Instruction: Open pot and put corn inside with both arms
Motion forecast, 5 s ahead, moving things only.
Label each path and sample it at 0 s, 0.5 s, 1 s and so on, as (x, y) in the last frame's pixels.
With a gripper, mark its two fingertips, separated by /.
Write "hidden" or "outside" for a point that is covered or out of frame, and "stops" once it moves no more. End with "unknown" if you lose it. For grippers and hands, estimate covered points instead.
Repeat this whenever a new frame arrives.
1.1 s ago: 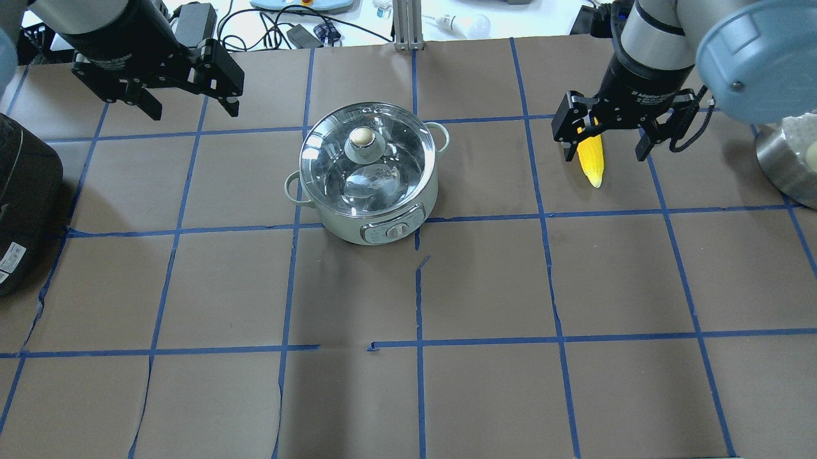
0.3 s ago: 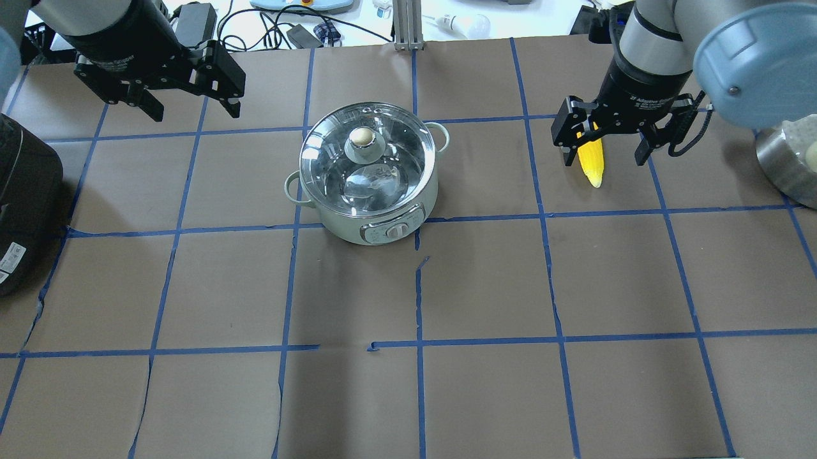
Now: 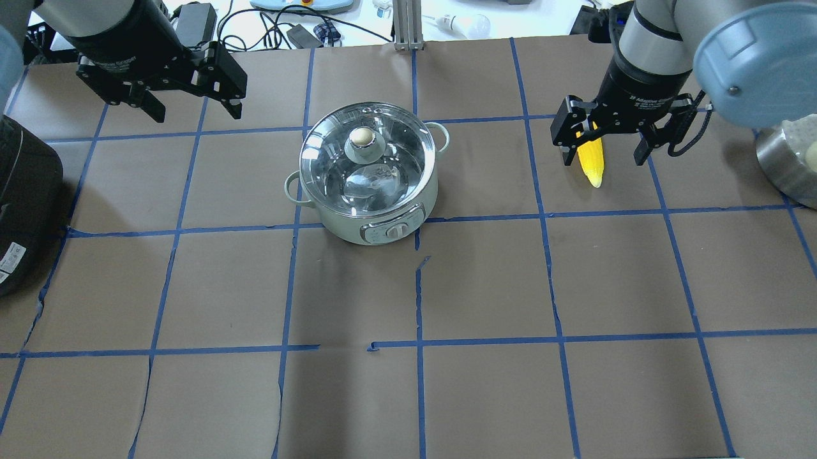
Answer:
glass pot lid: (366, 158) (366, 158) (366, 158) (366, 158) (366, 158) (366, 158) (366, 158) (366, 158) (369, 157) (351, 135) (293, 111)
robot's left gripper: (167, 117)/(237, 113) (170, 122)/(239, 118) (171, 125)/(240, 121) (182, 114)/(250, 106) (281, 104)/(341, 97) (326, 128)/(377, 123) (334, 136)/(383, 130) (344, 144)/(392, 141) (356, 143)/(384, 142) (343, 118)/(372, 116) (271, 95)/(300, 90)
robot's right gripper: (569, 160)/(634, 160) (570, 159)/(636, 159) (570, 159)/(635, 159) (569, 159)/(634, 159) (568, 159)/(633, 159) (570, 150)/(635, 150) (571, 131)/(629, 133) (577, 124)/(627, 128) (573, 125)/(618, 125) (571, 139)/(614, 139) (571, 145)/(609, 145)

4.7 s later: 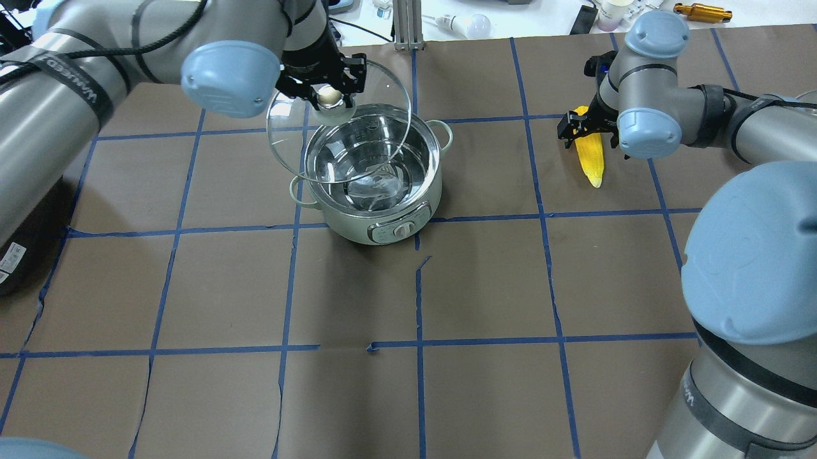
glass pot lid: (338, 121) (261, 113) (204, 157) (178, 188) (183, 202) stops
yellow corn cob: (588, 147) (585, 142) (566, 112) (529, 89) (436, 99) (376, 134) (369, 163) (375, 170) stops
robot's left gripper: (317, 104)/(346, 101) (225, 92)/(252, 87) (162, 135)/(187, 132) (160, 183)/(182, 180) (166, 195)/(188, 193) (154, 187)/(190, 184) (143, 164)/(188, 158) (154, 147)/(204, 135) (174, 138)/(232, 121) (194, 137)/(261, 127) (188, 140)/(256, 133)
robot's right gripper: (570, 143)/(612, 143) (579, 147)/(602, 145) (583, 119)/(603, 118) (498, 76)/(518, 77) (398, 92)/(415, 94) (362, 136)/(379, 138) (362, 153)/(382, 156) (349, 142)/(397, 148) (416, 96)/(469, 105) (539, 86)/(601, 89) (586, 117)/(655, 118)

